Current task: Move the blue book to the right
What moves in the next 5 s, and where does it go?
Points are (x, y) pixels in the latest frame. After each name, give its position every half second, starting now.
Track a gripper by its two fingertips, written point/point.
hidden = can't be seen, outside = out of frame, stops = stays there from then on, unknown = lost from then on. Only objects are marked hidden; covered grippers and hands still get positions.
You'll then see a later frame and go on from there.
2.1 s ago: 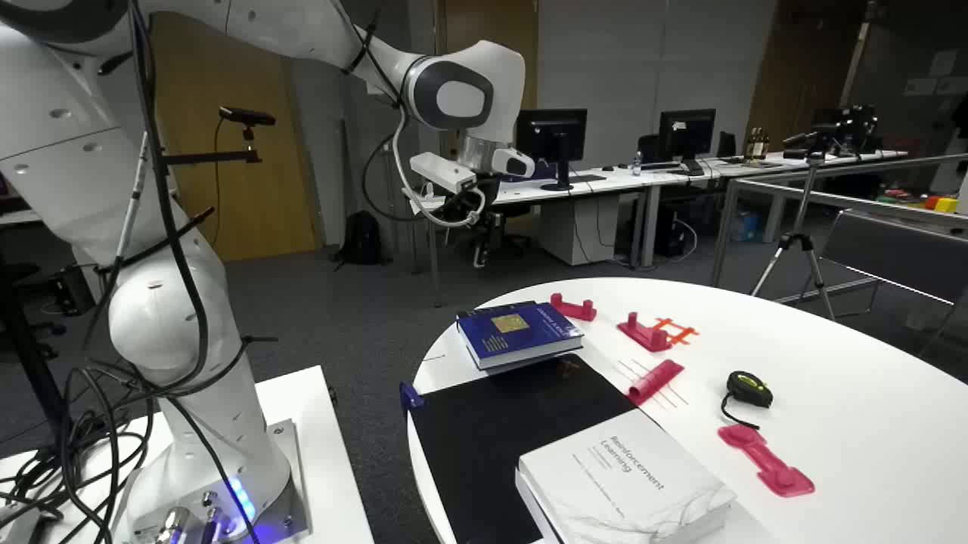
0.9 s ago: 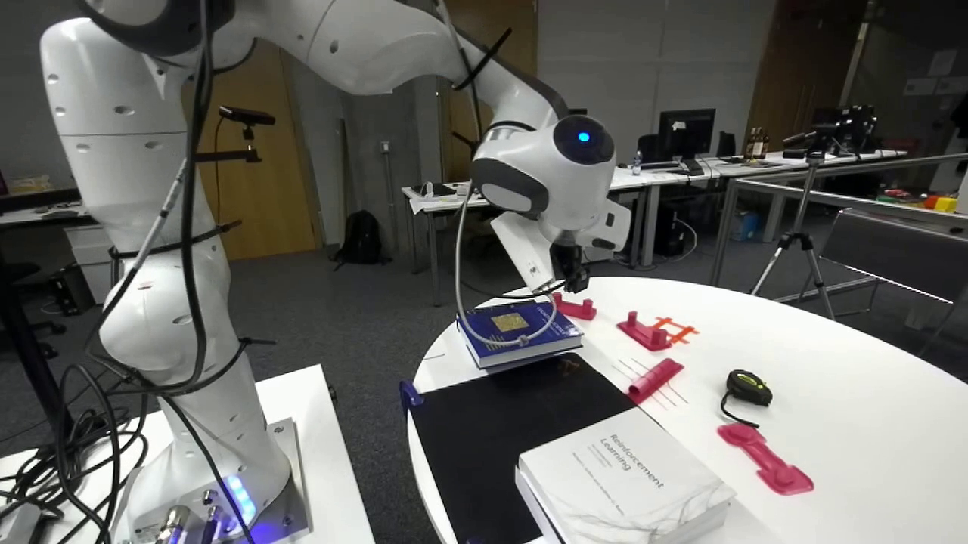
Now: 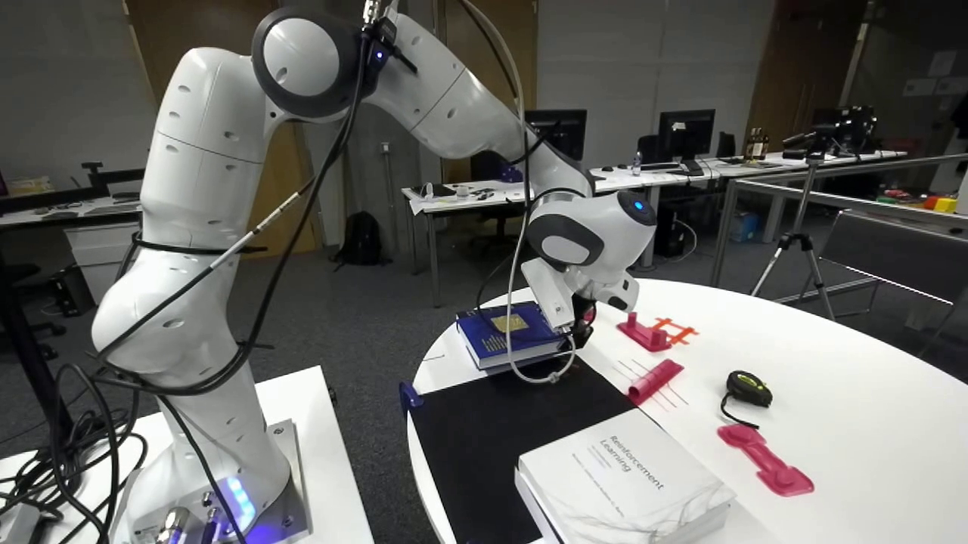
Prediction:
gripper: (561, 349)/(542, 314) (558, 349)/(540, 314) (557, 352)/(549, 313) (550, 365)/(544, 326) (540, 353)/(536, 314) (547, 352)/(541, 314) (547, 360)/(541, 321) (544, 365)/(538, 327) stops

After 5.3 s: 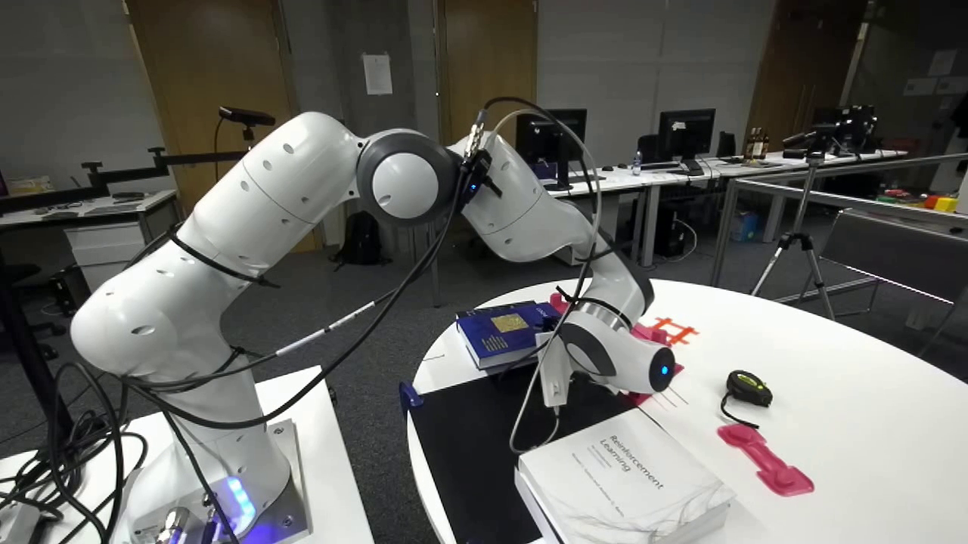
blue hardcover book: (519, 331) (517, 329) (516, 328) (519, 324) (518, 322) (517, 321) (517, 320) (515, 317) (511, 312) (514, 308) (527, 305)
gripper: (539, 368)/(534, 331) (538, 356)/(535, 327) (537, 349)/(534, 332) (553, 335)/(547, 320) (557, 332)/(550, 317) (551, 330)/(546, 314) (546, 324)/(543, 307) (547, 324)/(544, 307) (538, 322)/(536, 304) (541, 311)/(540, 293) (563, 309)/(562, 290)

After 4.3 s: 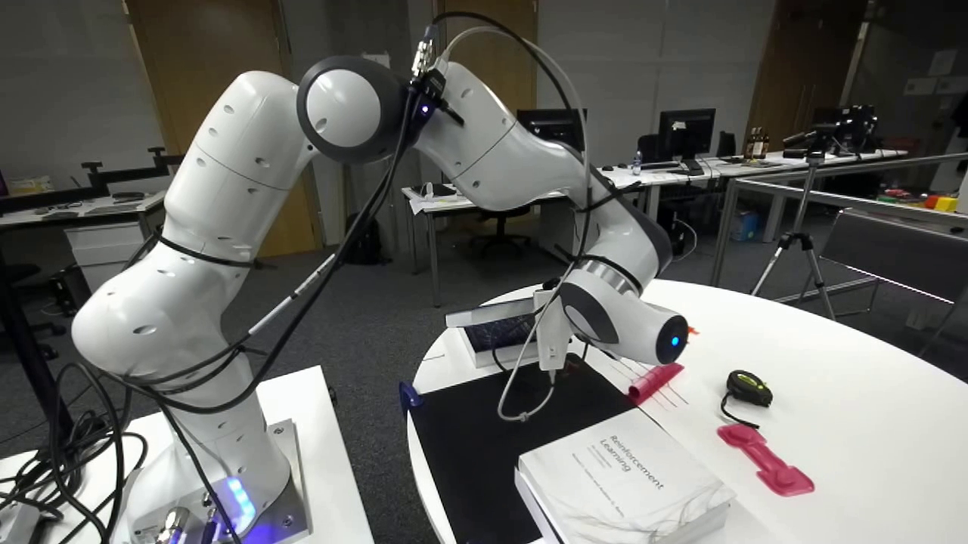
blue hardcover book: (508, 310) (521, 306) (533, 303) (544, 305) (554, 318) (562, 330) (579, 347) (595, 364) (605, 390) (626, 396) (627, 396)
gripper: (536, 315)/(535, 298) (551, 309)/(549, 290) (574, 308)/(572, 288) (586, 306)/(584, 285) (598, 322)/(596, 298) (614, 342)/(613, 316) (642, 364)/(640, 335) (654, 377)/(651, 348) (662, 401)/(657, 370) (674, 414)/(669, 381) (664, 409)/(659, 377)

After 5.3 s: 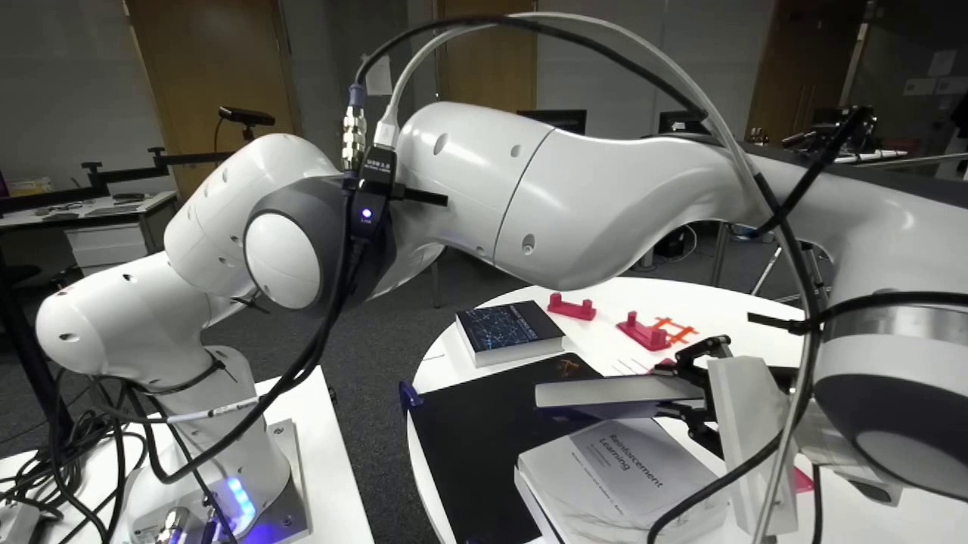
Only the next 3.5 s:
blue hardcover book: (625, 394) (630, 415) (635, 436) stops
gripper: (659, 409)/(654, 377) (666, 414)/(657, 363) (678, 388)/(666, 315) (702, 366)/(682, 294) (768, 301)/(730, 232) (795, 223)/(735, 173) (793, 175)/(719, 151) (754, 165)/(684, 151)

